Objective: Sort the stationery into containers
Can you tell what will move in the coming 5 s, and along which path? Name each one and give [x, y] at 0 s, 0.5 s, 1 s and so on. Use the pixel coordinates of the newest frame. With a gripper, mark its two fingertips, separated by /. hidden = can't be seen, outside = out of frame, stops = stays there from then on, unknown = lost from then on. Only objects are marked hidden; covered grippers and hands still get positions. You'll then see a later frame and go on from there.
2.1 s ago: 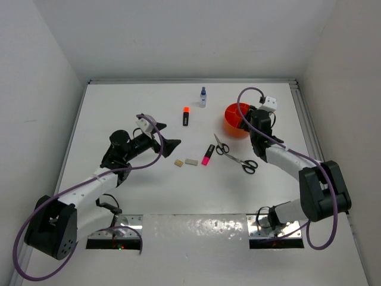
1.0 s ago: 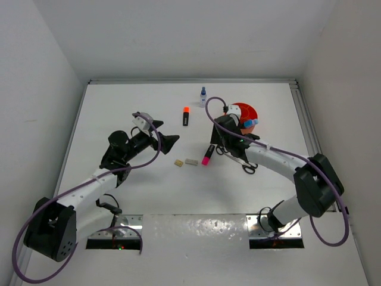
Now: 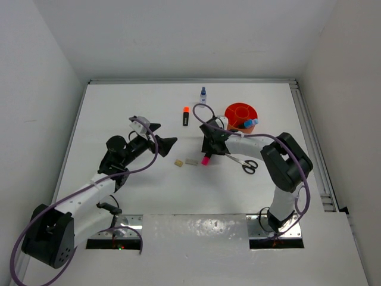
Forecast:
pink highlighter: [208, 155] [207, 155] [204, 153] [203, 151] [199, 152] [195, 153] [191, 153] [186, 154] [185, 155] [184, 155] [183, 158]
robot's left gripper: [161, 124]/[176, 137] [159, 123]/[176, 136] [159, 123]/[175, 137] [167, 128]/[176, 150] [173, 136]/[176, 159] [174, 137]/[175, 160] [176, 139]/[176, 161] [180, 145]/[179, 157] [180, 149]/[179, 151] [179, 150]/[179, 153] [178, 157]/[178, 159]
robot's right gripper: [206, 150]/[216, 151] [203, 151]/[211, 152] [203, 151]/[206, 151] [199, 147]/[202, 146] [196, 149]/[199, 147] [191, 150]/[194, 148] [187, 151]/[190, 149] [182, 151]/[184, 149] [180, 152]/[182, 150] [176, 153]/[183, 147] [183, 138]/[195, 129]

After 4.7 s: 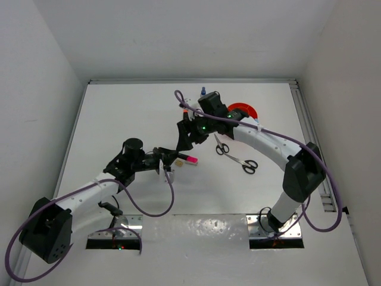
pink highlighter: [183, 157] [183, 159] [183, 160] [184, 159] [186, 157] [189, 155] [192, 145] [191, 139] [189, 135] [185, 136] [186, 139]
robot's left gripper: [179, 153]/[179, 156] [179, 157]/[178, 160] [179, 158]/[179, 160] [180, 157]/[180, 159] [183, 158]/[184, 161] [185, 156]/[185, 159] [188, 149]/[189, 151] [189, 143]/[190, 146] [188, 139]/[189, 142] [186, 137]/[188, 141] [181, 127]/[192, 149]
robot's right gripper: [178, 148]/[188, 141] [187, 135]/[199, 126] [191, 134]/[204, 126] [196, 135]/[209, 126] [204, 141]/[218, 131] [207, 141]/[220, 130] [209, 137]/[216, 129] [194, 138]/[201, 128] [189, 133]/[191, 130] [186, 133]/[187, 130] [185, 140]/[186, 137]

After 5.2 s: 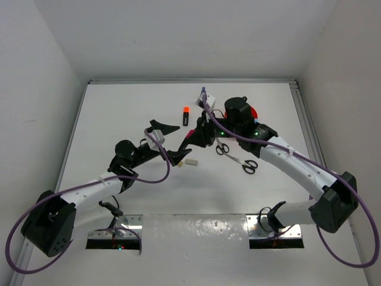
pink highlighter: [186, 141] [218, 114] hidden hidden hidden hidden hidden hidden hidden [246, 124] hidden
orange highlighter: [186, 116] [186, 116] [186, 116] [186, 116] [186, 116] [186, 116] [186, 116] [186, 116] [186, 116] [186, 117] [193, 127]
robot's left gripper: [180, 127]/[192, 149] [177, 127]/[189, 147] [175, 126]/[188, 146] [174, 126]/[187, 146] [173, 125]/[187, 145] [172, 125]/[186, 145] [169, 124]/[185, 141] [152, 125]/[172, 133] [142, 125]/[163, 130] [140, 125]/[160, 128] [139, 125]/[160, 128]
robot's right gripper: [186, 139]/[188, 136] [227, 110]/[232, 110] [241, 110]/[246, 111] [241, 118]/[245, 119] [243, 122]/[247, 124] [238, 122]/[251, 127] [241, 116]/[247, 118] [189, 93]/[205, 94] [182, 114]/[192, 114] [183, 121]/[190, 121] [193, 129]/[196, 129]

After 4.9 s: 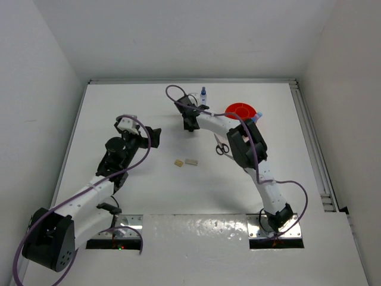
orange highlighter: [190, 122] [206, 153] [204, 150] [197, 129] [185, 116] [174, 121] [168, 126] [167, 126] [168, 124] [202, 111] hidden
robot's left gripper: [139, 125]/[160, 128] [140, 127]/[160, 130] [140, 125]/[160, 129] [144, 126]/[163, 131] [165, 129]/[178, 145] [164, 126]/[177, 138] [167, 128]/[170, 130] [168, 129]/[169, 130] [167, 129]/[170, 132] [160, 124]/[177, 138] [160, 125]/[177, 139]
robot's right gripper: [191, 127]/[195, 127] [207, 158]/[211, 156] [201, 147]/[208, 145] [201, 145]/[204, 144] [181, 105]/[184, 104] [168, 117]/[172, 115] [166, 121]/[170, 119] [162, 127]/[170, 123] [167, 123]/[168, 123] [208, 107]/[211, 108] [259, 100]/[262, 102]

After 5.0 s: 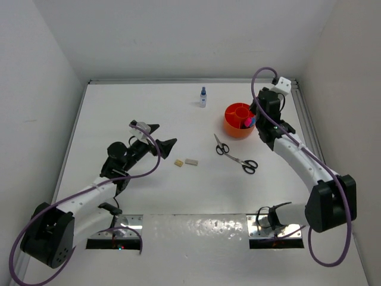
robot's right gripper: [257, 99]/[261, 101] [267, 102]/[270, 104] [266, 104]/[269, 106] [266, 104]/[269, 107] [265, 106]/[268, 108] [265, 105]/[268, 107] [263, 108]/[266, 110] [261, 113]/[264, 115] [257, 114]/[260, 116] [256, 111]/[259, 113] [255, 110]/[258, 112]

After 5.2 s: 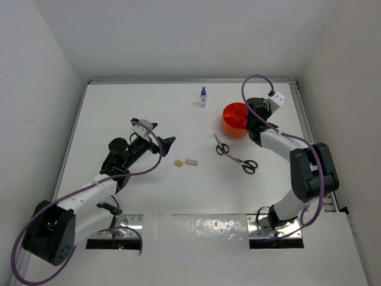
robot's left gripper: [158, 124]/[175, 137] [158, 124]/[175, 137] [158, 124]/[175, 137] [158, 124]/[175, 137] [159, 124]/[176, 138] [167, 128]/[182, 143] [172, 135]/[186, 150] [185, 151]/[188, 167] [190, 155]/[190, 169] [193, 158]/[193, 165] [194, 165]/[194, 167]
robot's right gripper: [255, 110]/[258, 112] [255, 110]/[258, 112] [253, 110]/[259, 115] [252, 111]/[260, 116] [258, 105]/[269, 110] [246, 118]/[261, 119] [243, 144]/[258, 145] [238, 150]/[251, 150] [238, 152]/[251, 152] [240, 152]/[253, 152] [242, 150]/[256, 151]

